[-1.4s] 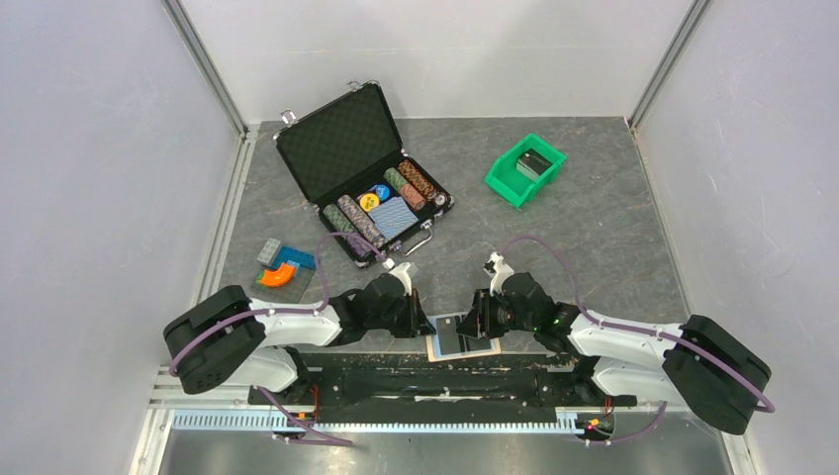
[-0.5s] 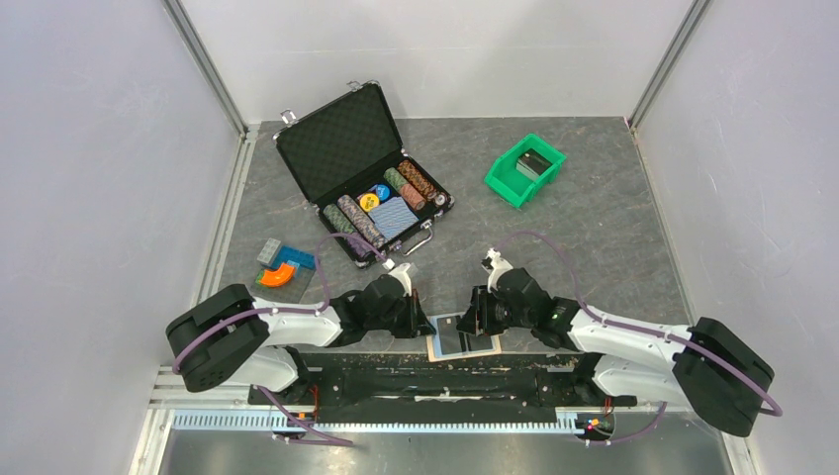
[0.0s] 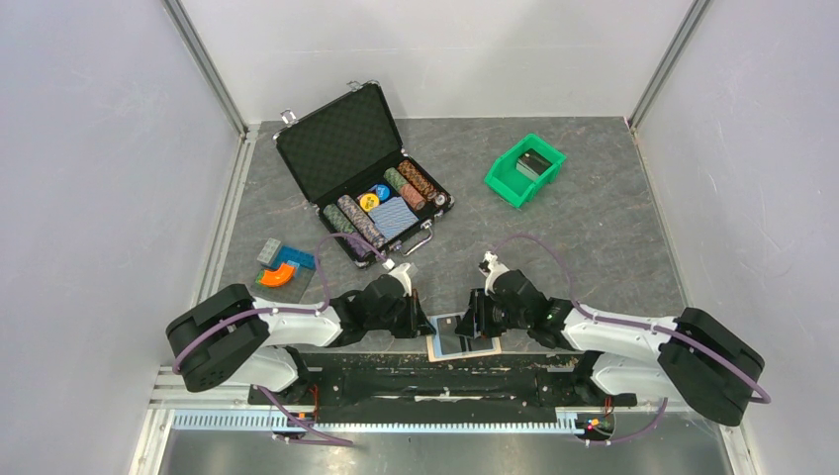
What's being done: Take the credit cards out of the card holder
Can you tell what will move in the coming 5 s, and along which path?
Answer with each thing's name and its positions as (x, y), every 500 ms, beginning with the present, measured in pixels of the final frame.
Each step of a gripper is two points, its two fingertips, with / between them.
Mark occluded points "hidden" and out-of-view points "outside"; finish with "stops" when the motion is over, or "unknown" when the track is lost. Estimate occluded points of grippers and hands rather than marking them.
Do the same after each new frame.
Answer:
tan card holder with blue sleeves: (463, 336) (463, 336) (464, 336) (464, 336) (467, 333) (469, 331) (471, 327) (472, 319) stops
black credit card: (448, 336) (449, 335) (449, 335) (450, 335) (456, 332) (465, 328) (469, 324) (480, 303) (476, 294) (464, 295) (458, 289)
black credit card: (478, 333) (479, 333) (479, 333) (480, 333) (481, 330) (485, 326) (487, 321) (487, 313) stops
robot's left gripper: (434, 330)/(434, 330) (435, 330)/(435, 330) (435, 330)/(435, 330) (436, 330)/(436, 330) (439, 328)/(439, 328) (442, 326)/(442, 326) (445, 321)/(445, 321) (448, 310)/(449, 311) (445, 276)/(464, 282) (445, 271)/(459, 278) (460, 279)/(460, 279)
robot's right gripper: (456, 331)/(463, 330) (453, 331)/(462, 331) (457, 335)/(460, 335) (460, 333)/(460, 333) (466, 330)/(466, 330) (476, 326)/(476, 326) (479, 320)/(479, 320) (488, 297)/(488, 297) (488, 285)/(488, 285) (472, 290)/(472, 290) (470, 288)/(472, 286)

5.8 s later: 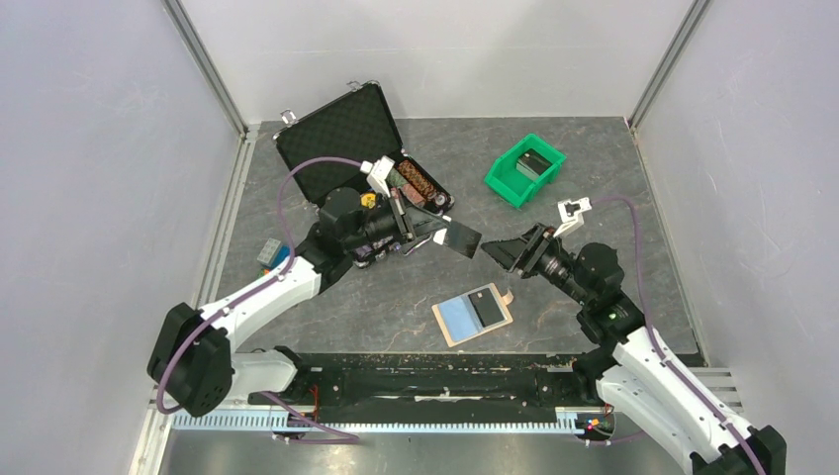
black credit card: (460, 239) (456, 229) (455, 230) (464, 219) (493, 190) (534, 162) stops
robot's left gripper: (448, 222)/(448, 222) (443, 215)/(443, 215) (442, 217)/(442, 217) (436, 227)/(443, 221) (408, 235)/(434, 235) (372, 241)/(404, 246) stops
robot's right gripper: (483, 243)/(493, 244) (475, 243)/(479, 244) (472, 243)/(473, 243) (469, 243)/(469, 243) (510, 201)/(510, 201) (543, 169)/(543, 169) (546, 169)/(546, 169) (543, 167)/(543, 167) (543, 163)/(543, 163) (543, 163)/(543, 163) (544, 151)/(547, 157)

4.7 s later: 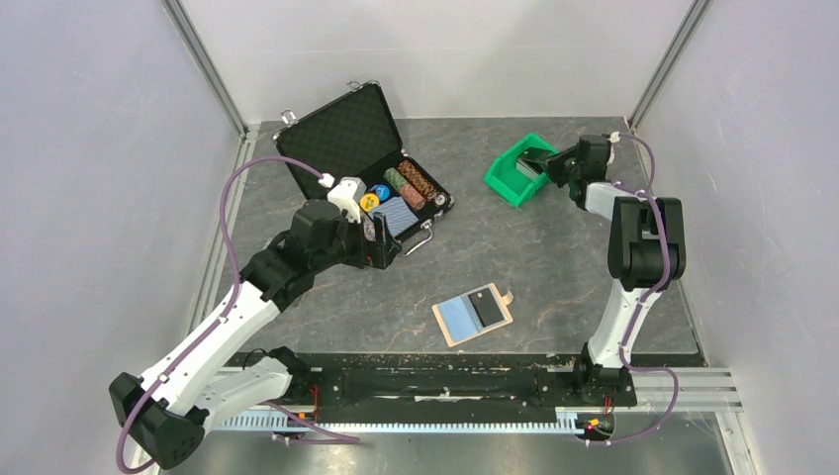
tan card holder with blue sleeves: (472, 315) (472, 315) (472, 315) (472, 315) (469, 316) (466, 317) (462, 318) stops
black credit card: (485, 307) (485, 307) (485, 307) (485, 307) (483, 308) (480, 310) (476, 312) (474, 316) stops
robot's left gripper: (366, 241)/(399, 246) (365, 241)/(398, 246) (365, 241)/(398, 247) (380, 248)/(410, 255) (404, 276)/(428, 279) (418, 293)/(440, 295) (424, 302)/(444, 303) (429, 311)/(448, 312) (435, 309)/(450, 308) (441, 315)/(452, 315) (446, 315)/(455, 315)
robot's right gripper: (543, 160)/(543, 161) (549, 150)/(553, 158) (552, 140)/(559, 147) (495, 238)/(505, 239) (489, 294)/(498, 293) (491, 305)/(500, 303) (487, 311)/(490, 311) (484, 311)/(488, 311) (482, 309)/(485, 309) (483, 315)/(485, 315) (482, 316)/(485, 316)

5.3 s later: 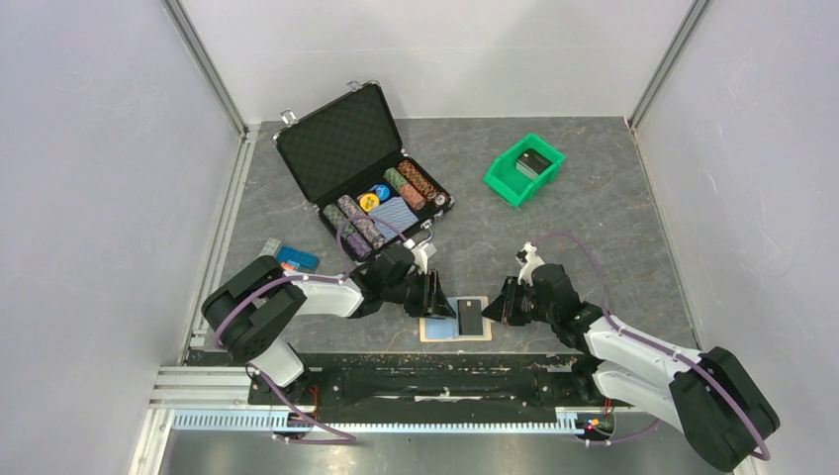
black credit card: (469, 318) (466, 318) (465, 319) (465, 319) (464, 320) (455, 318) (450, 315) (449, 315) (449, 315) (442, 306) (434, 280)
robot's left gripper: (446, 315)/(455, 315) (448, 315)/(455, 314) (452, 316)/(458, 315) (456, 318)/(458, 318) (455, 320)/(455, 320) (445, 317)/(445, 317) (441, 314)/(441, 314) (443, 313)/(443, 313) (444, 313)/(446, 312) (442, 308)/(442, 308) (422, 274)/(422, 274)
robot's right gripper: (482, 313)/(485, 313) (477, 319)/(478, 319) (477, 319)/(478, 319) (477, 319)/(478, 319) (478, 319)/(479, 319) (479, 319)/(480, 319) (483, 316)/(486, 316) (468, 308)/(471, 308) (456, 319)/(458, 319) (457, 315)/(461, 315) (447, 294)/(458, 290)

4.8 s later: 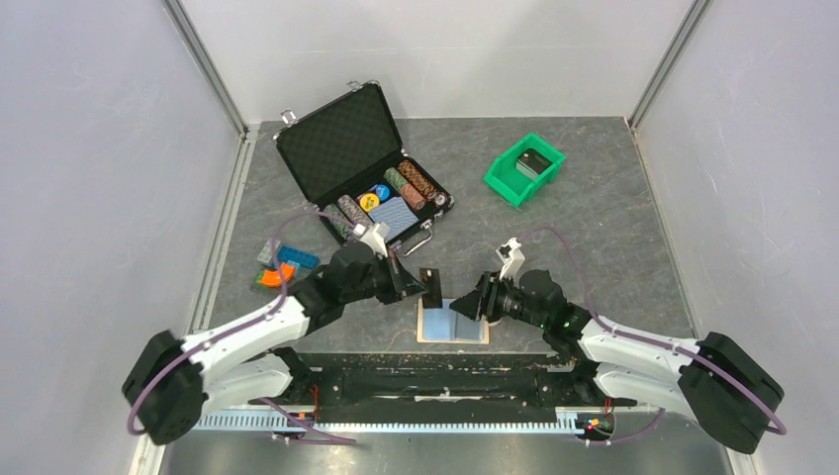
black credit card: (431, 289) (437, 269) (439, 268) (439, 270) (436, 298) (438, 297) (443, 278) (447, 269) (448, 263) (464, 222) (508, 179)
robot's left gripper: (427, 288)/(427, 288) (430, 269)/(430, 269) (433, 273)/(433, 273) (421, 279)/(432, 277) (425, 285)/(432, 286) (431, 290)/(431, 290) (432, 263)/(432, 263) (435, 254)/(435, 254) (427, 258)/(437, 254) (400, 263)/(425, 264) (362, 257)/(395, 265)
robot's right gripper: (450, 305)/(460, 303) (447, 291)/(453, 287) (441, 278)/(443, 277) (440, 270)/(440, 270) (441, 303)/(441, 303) (449, 298)/(452, 289) (464, 282)/(466, 280) (464, 273)/(464, 273) (467, 267)/(467, 267) (481, 230)/(481, 230) (521, 184)/(521, 184)

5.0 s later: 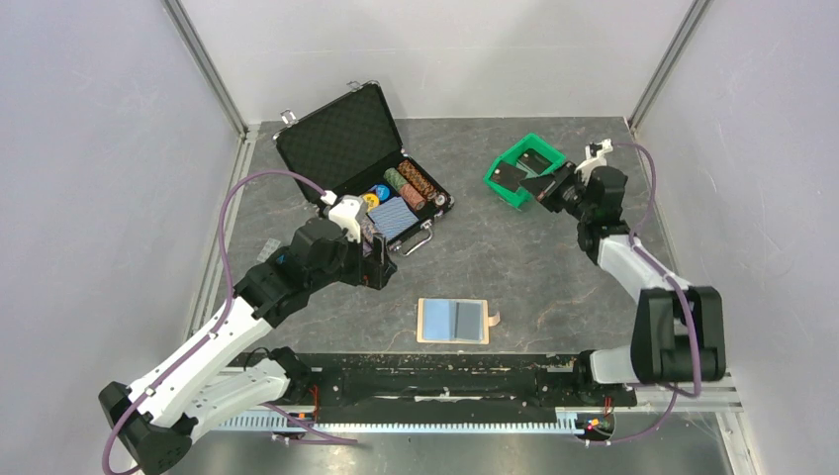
black credit card: (510, 177) (532, 162) stops
robot's left gripper: (361, 257)/(394, 265) (356, 257)/(390, 266) (355, 256)/(389, 265) (354, 255)/(388, 265) (354, 255)/(388, 265) (354, 255)/(389, 265) (358, 258)/(392, 267) (377, 271)/(407, 275) (405, 295)/(427, 296) (407, 313)/(426, 312) (415, 322)/(427, 321)
robot's right gripper: (522, 182)/(522, 182) (542, 163)/(542, 163) (547, 164)/(547, 164) (550, 161)/(550, 161) (549, 159)/(550, 159) (558, 150)/(560, 154) (566, 146)/(571, 152) (509, 246)/(518, 248) (481, 305)/(490, 305) (469, 321)/(480, 321) (471, 321)/(484, 321)

